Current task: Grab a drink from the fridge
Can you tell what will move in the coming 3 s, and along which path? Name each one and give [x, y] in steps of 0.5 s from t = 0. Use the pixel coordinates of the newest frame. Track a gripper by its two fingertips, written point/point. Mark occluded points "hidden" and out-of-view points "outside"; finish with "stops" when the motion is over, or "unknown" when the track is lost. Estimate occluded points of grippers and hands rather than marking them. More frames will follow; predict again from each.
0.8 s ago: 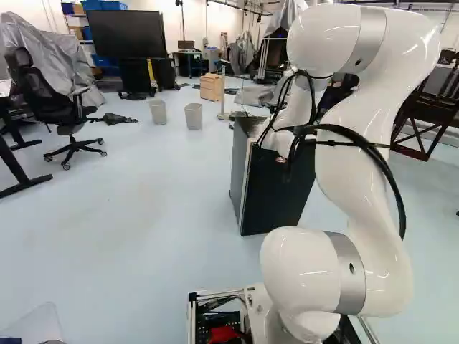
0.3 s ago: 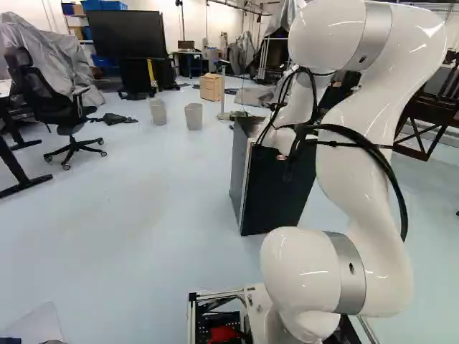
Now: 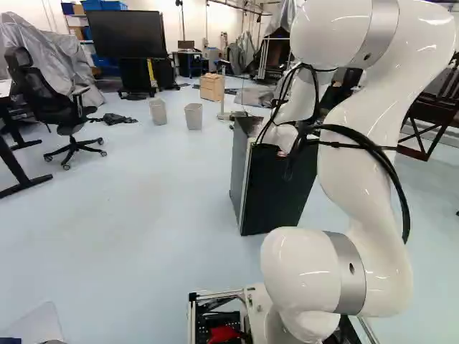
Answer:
robot's right gripper: [276, 120]/[285, 121] [277, 114]/[286, 116] [276, 115]/[285, 116] [271, 117]/[280, 118] [263, 123]/[273, 123] [254, 134]/[265, 134] [249, 145]/[260, 145]

